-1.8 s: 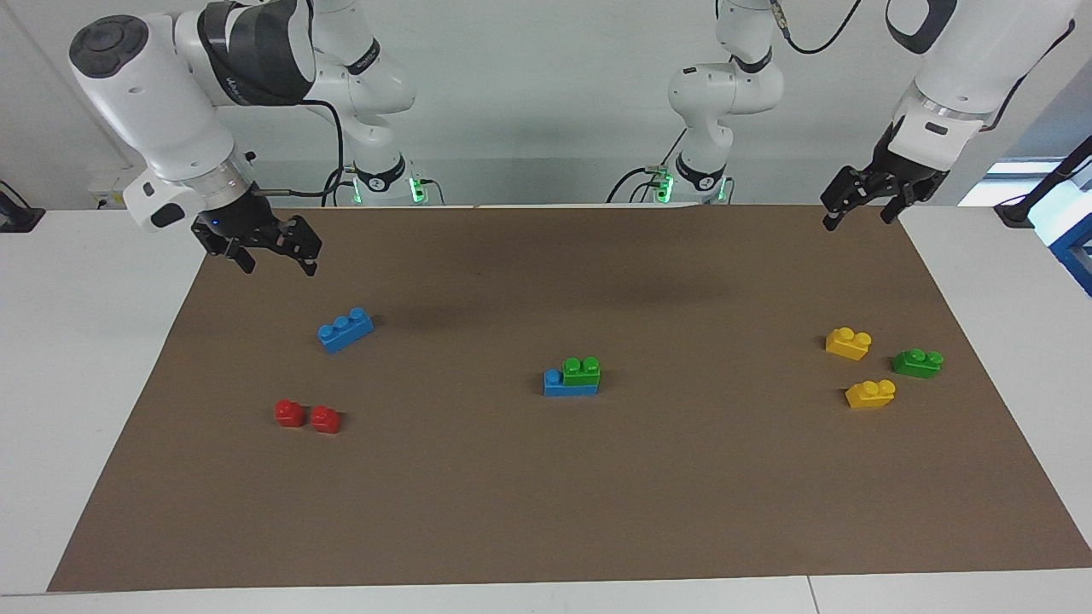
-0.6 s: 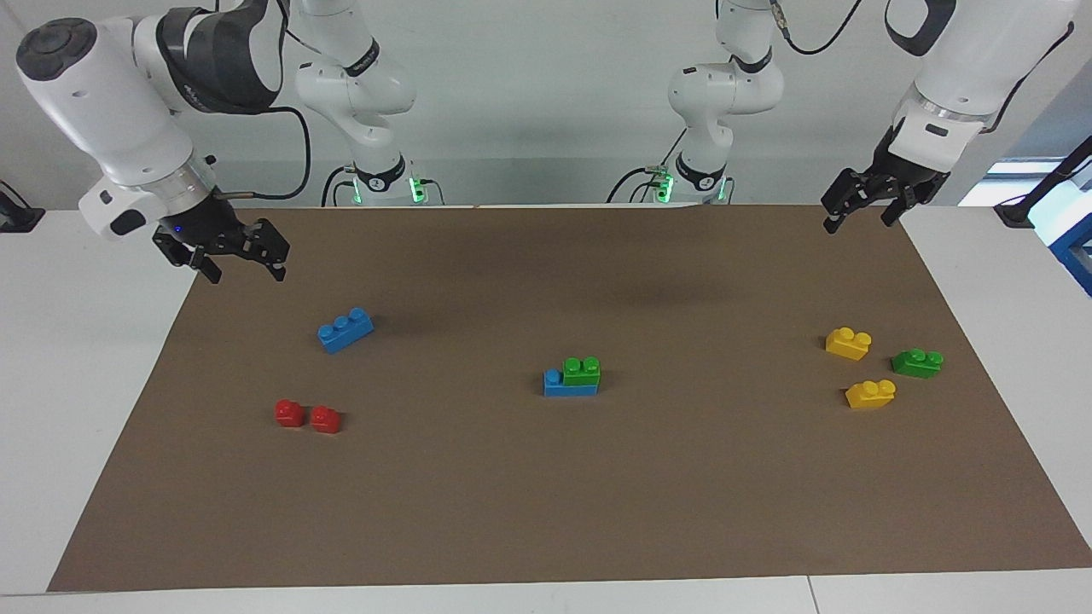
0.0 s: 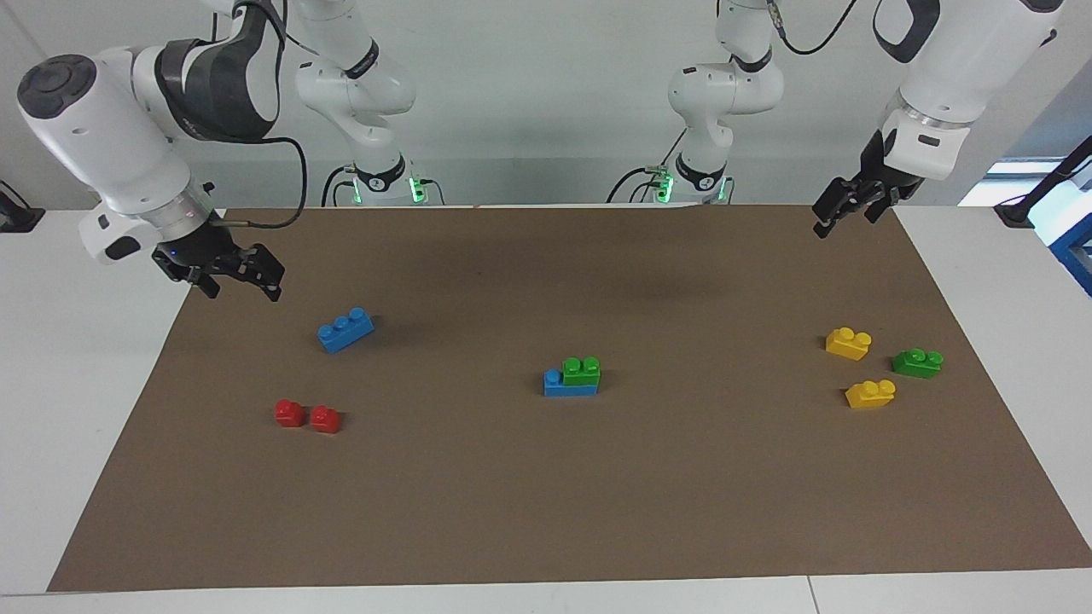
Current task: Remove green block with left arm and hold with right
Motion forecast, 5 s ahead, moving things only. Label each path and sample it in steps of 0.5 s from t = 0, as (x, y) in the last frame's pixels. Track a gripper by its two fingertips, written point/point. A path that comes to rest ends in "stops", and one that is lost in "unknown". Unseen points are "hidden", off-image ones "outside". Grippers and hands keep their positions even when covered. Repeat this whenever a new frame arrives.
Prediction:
robot's left gripper: (825, 232)/(872, 218) (775, 241)/(811, 216) (736, 254)/(748, 221) (697, 263)/(700, 227) (669, 299)/(668, 260) (655, 325)/(651, 284) (646, 347)/(632, 305) (630, 369)/(616, 325) (626, 379)/(610, 335) stops
robot's right gripper: (217, 293)/(274, 295) (269, 280)/(296, 309) (307, 285)/(315, 322) (341, 333)/(339, 371) (385, 366)/(377, 412) (431, 358)/(426, 407) (468, 361)/(469, 410) (497, 371)/(498, 418) (520, 380)/(521, 426) (544, 373)/(548, 418) (547, 371)/(550, 417)

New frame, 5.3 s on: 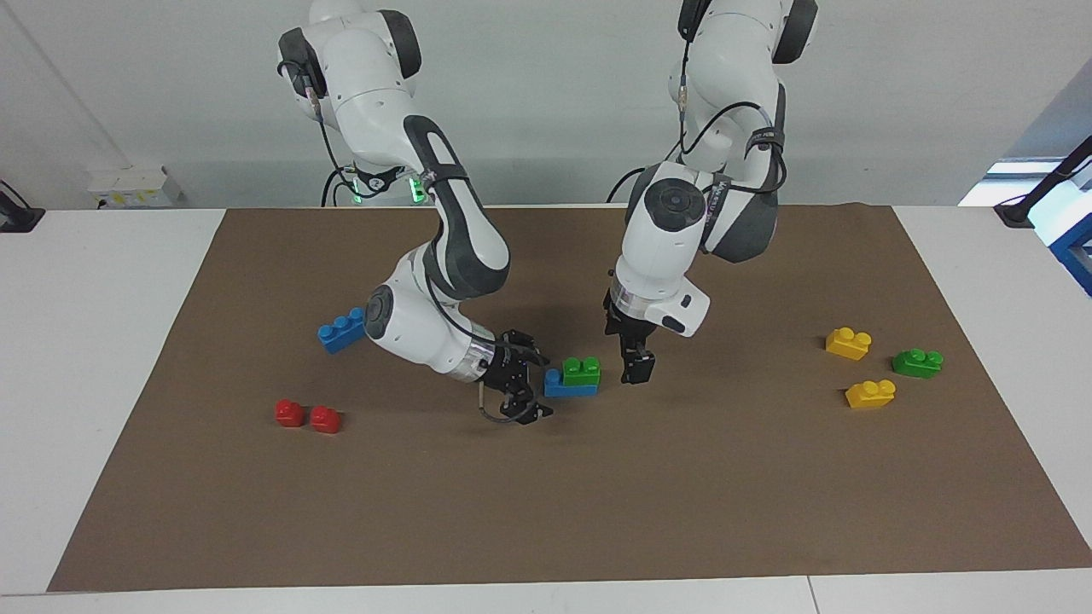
robot's left gripper: (628, 380)/(612, 336) (629, 380)/(610, 336) (616, 376)/(598, 333) (605, 379)/(587, 336) (601, 382)/(584, 339) (598, 386)/(581, 344) (599, 388)/(582, 347) (601, 394)/(583, 353) (602, 397)/(584, 357) (595, 390)/(589, 373) (595, 389)/(589, 375)
robot's right gripper: (546, 367)/(549, 412) (548, 360)/(552, 405) (561, 369)/(564, 412) (562, 373)/(564, 413) (565, 384)/(567, 404) stops

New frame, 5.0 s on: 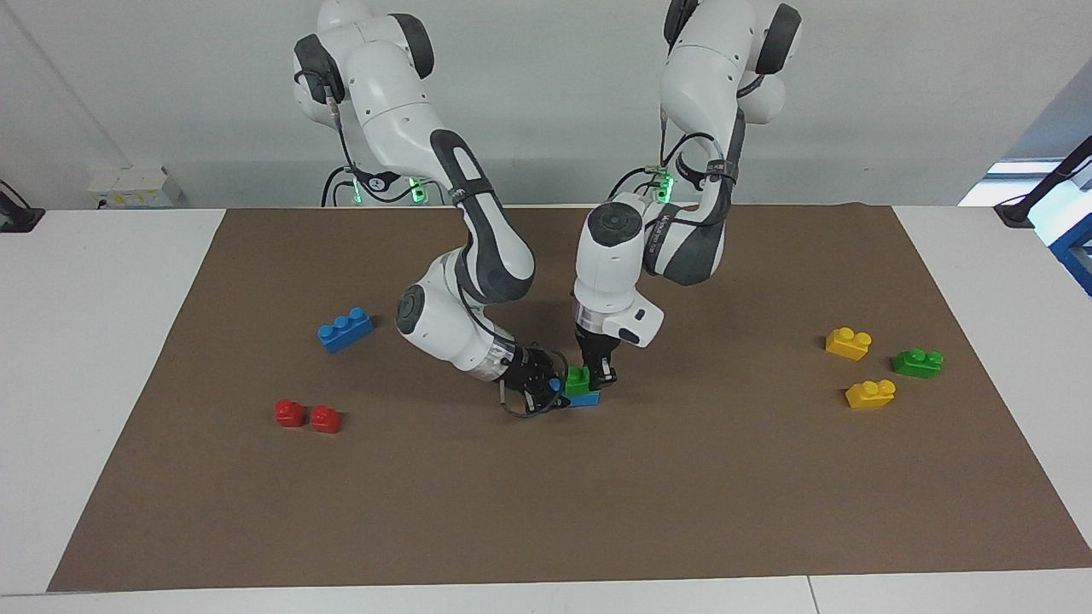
green block: (580, 380) (595, 361) (635, 329) (711, 322) (770, 316) (784, 328) (791, 340) (802, 352) (803, 365) (797, 376) (796, 378)
long blue block: (573, 394) (573, 394) (572, 394) (524, 379) (438, 367) (392, 362) (366, 359) (361, 360) (362, 364) stops
robot's left gripper: (595, 389)/(589, 374) (610, 371)/(603, 356) (651, 337)/(645, 321) (727, 333)/(724, 316) (789, 331)/(789, 315) (799, 342)/(800, 327) (806, 352)/(807, 338) (818, 366)/(820, 352) (816, 383)/(818, 369) (811, 389)/(813, 376) (809, 391)/(812, 375)
robot's right gripper: (565, 389)/(567, 404) (565, 389)/(567, 405) (564, 390)/(565, 406) (527, 378)/(528, 395) (430, 365)/(431, 382) (386, 362)/(388, 376) (360, 358)/(362, 372) (358, 361)/(360, 374) (358, 361)/(361, 375) (354, 355)/(359, 382) (351, 347)/(356, 382)

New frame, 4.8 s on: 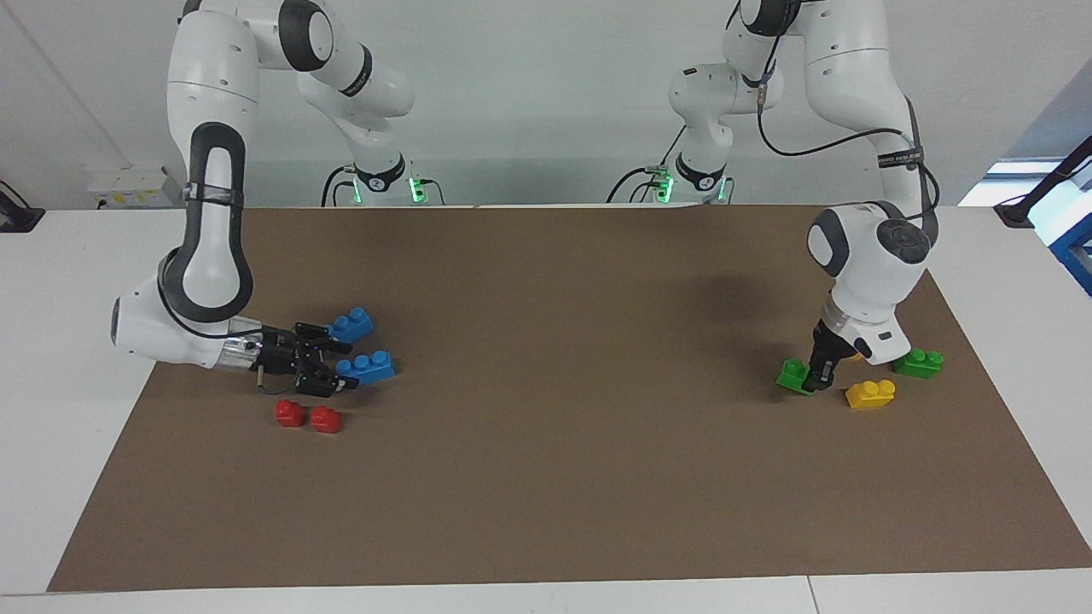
robot's left gripper: (809, 390)/(811, 377) (811, 397)/(816, 363) (832, 368)/(846, 333) (848, 313)/(880, 289) (839, 250)/(883, 235) (843, 220)/(892, 208) (837, 220)/(890, 214) stops
robot's right gripper: (352, 352)/(358, 383) (348, 338)/(355, 374) (310, 329)/(333, 357) (217, 287)/(259, 303) (195, 258)/(254, 264) (207, 249)/(268, 248) (235, 247)/(295, 248) (230, 247)/(292, 249) (219, 244)/(283, 249) (219, 244)/(283, 248) (232, 242)/(293, 247)

